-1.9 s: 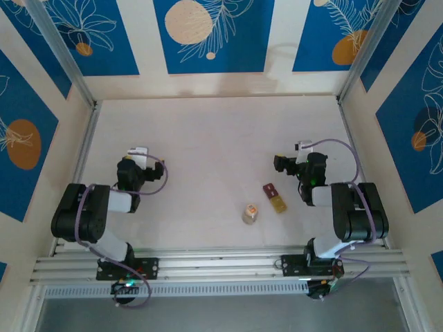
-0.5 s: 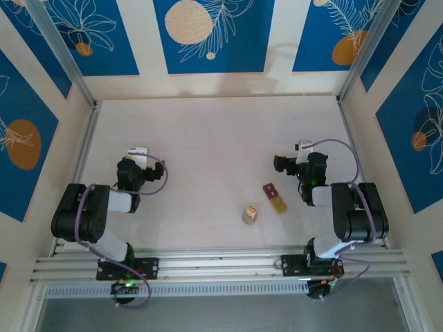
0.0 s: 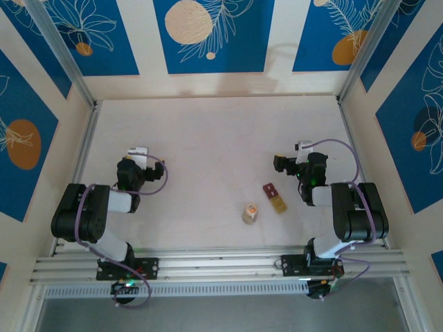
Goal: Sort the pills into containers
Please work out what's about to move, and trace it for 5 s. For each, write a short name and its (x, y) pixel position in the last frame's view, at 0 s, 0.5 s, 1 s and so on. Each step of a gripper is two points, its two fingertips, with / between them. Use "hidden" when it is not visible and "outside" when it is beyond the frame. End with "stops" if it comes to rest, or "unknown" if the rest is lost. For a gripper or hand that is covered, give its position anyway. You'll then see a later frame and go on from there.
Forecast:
red and yellow pill organizer: (275, 198) (275, 198) (275, 198) (275, 198) (275, 198) (273, 198) (260, 181) (241, 164) (228, 157) (230, 161) (231, 168)
robot's left gripper: (136, 157)/(159, 159) (135, 157)/(159, 160) (118, 151)/(144, 148) (121, 152)/(143, 143) (128, 154)/(150, 145) (130, 154)/(151, 146) (132, 155)/(152, 147) (144, 152)/(163, 146) (196, 151)/(200, 162) (203, 156)/(206, 168) (205, 159)/(211, 177)
robot's right gripper: (279, 155)/(300, 153) (278, 151)/(301, 149) (279, 147)/(303, 153) (274, 181)/(294, 187) (269, 194)/(286, 199) (269, 196)/(282, 199) (262, 183)/(267, 183) (230, 154)/(234, 152) (223, 155)/(224, 151) (225, 163)/(225, 159) (227, 166)/(227, 163)

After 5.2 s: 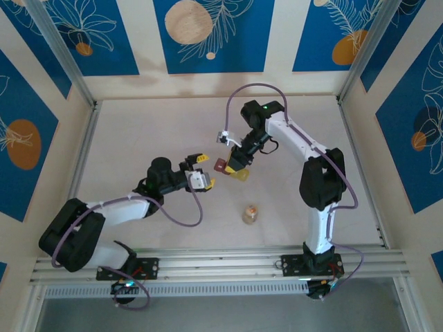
red and yellow pill organizer: (232, 170) (232, 173) (233, 176) (233, 178) (232, 180) (232, 180) (232, 180) (232, 180) (232, 179) (231, 174) (230, 169)
robot's left gripper: (209, 159)/(214, 178) (215, 162)/(217, 179) (217, 162)/(218, 179) (217, 163)/(218, 180) (218, 164)/(219, 181) (218, 165)/(218, 182) (216, 157)/(219, 175) (215, 154)/(221, 172) (214, 150)/(222, 169) (198, 153)/(212, 172) (182, 152)/(200, 166)
robot's right gripper: (227, 170)/(228, 167) (229, 173)/(230, 170) (229, 176)/(229, 173) (228, 179)/(229, 177) (226, 181)/(227, 178) (228, 182)/(229, 180) (228, 182)/(229, 179) (227, 181)/(228, 178) (226, 179)/(227, 177) (228, 173)/(229, 170) (226, 171)/(227, 168)

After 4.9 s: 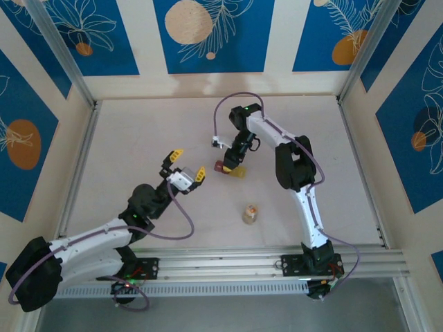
robot's left gripper: (184, 151)/(202, 166) (183, 155)/(201, 168) (184, 158)/(201, 170) (185, 159)/(202, 171) (187, 160)/(203, 172) (187, 160)/(204, 172) (187, 159)/(204, 172) (188, 160)/(205, 173) (186, 158)/(205, 172) (170, 151)/(196, 163) (161, 156)/(188, 166)
robot's right gripper: (226, 170)/(227, 168) (225, 171)/(226, 169) (225, 173)/(226, 171) (224, 173)/(226, 169) (226, 171)/(228, 165) (228, 159)/(230, 150) (221, 161)/(223, 151) (223, 154)/(227, 147) (224, 152)/(228, 144) (227, 153)/(235, 145) (238, 200)/(252, 191)

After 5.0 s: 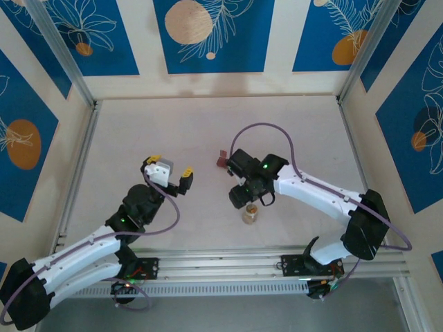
clear pill bottle: (250, 214) (250, 214) (248, 214) (246, 204) (238, 180) (228, 163) (224, 163) (222, 165) stops
robot's left gripper: (161, 157)/(188, 166) (161, 160)/(188, 169) (162, 160)/(188, 169) (176, 159)/(200, 173) (210, 152)/(224, 176) (222, 152)/(230, 179) (225, 156)/(230, 180) (226, 158)/(230, 179) stops
robot's right gripper: (238, 200)/(252, 191) (244, 215)/(258, 206) (242, 216)/(253, 210) (243, 201)/(254, 196) (246, 159)/(256, 155) (228, 164)/(236, 158) (222, 162)/(230, 156) (221, 165)/(229, 159) stops

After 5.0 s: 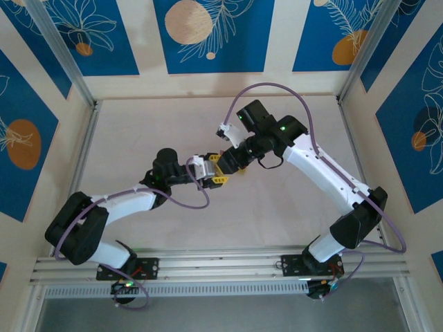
clear pill bottle: (221, 167) (221, 167) (221, 167) (220, 165) (221, 164) (218, 153) (211, 142) (208, 141) (207, 144) (209, 154) (211, 163)
robot's left gripper: (225, 161)/(228, 176) (225, 161)/(228, 177) (225, 161)/(228, 176) (226, 161)/(228, 175) (225, 159)/(229, 172) (224, 156)/(229, 167) (213, 145)/(220, 153) (208, 142)/(217, 150) (207, 143)/(216, 151) (213, 153)/(219, 164) (219, 162)/(221, 176)
robot's right gripper: (220, 168)/(228, 161) (220, 167)/(228, 160) (220, 167)/(228, 160) (220, 167)/(228, 160) (222, 161)/(234, 153) (228, 145)/(242, 136) (216, 126)/(231, 121) (206, 128)/(220, 124) (205, 130)/(212, 128) (210, 147)/(215, 142) (212, 163)/(212, 151)

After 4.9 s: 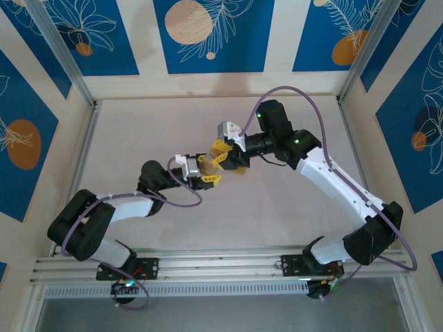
clear pill bottle: (210, 163) (213, 163) (208, 148) (201, 141) (200, 140) (202, 147) (206, 155) (206, 156) (202, 146) (197, 137) (195, 137)
robot's left gripper: (218, 162)/(221, 175) (219, 162)/(221, 176) (210, 145)/(217, 157) (198, 135)/(209, 144) (197, 136)/(208, 144) (196, 136)/(207, 144) (208, 150)/(215, 163) (213, 154)/(217, 168) (208, 146)/(215, 158) (196, 136)/(206, 145) (194, 137)/(205, 145)
robot's right gripper: (212, 161)/(212, 151) (216, 173)/(214, 151) (218, 133)/(231, 118) (200, 120)/(217, 115) (197, 126)/(212, 122) (197, 130)/(205, 127) (205, 154)/(207, 145) (213, 173)/(212, 150) (216, 152)/(226, 131) (199, 119)/(216, 113) (189, 125)/(206, 120)

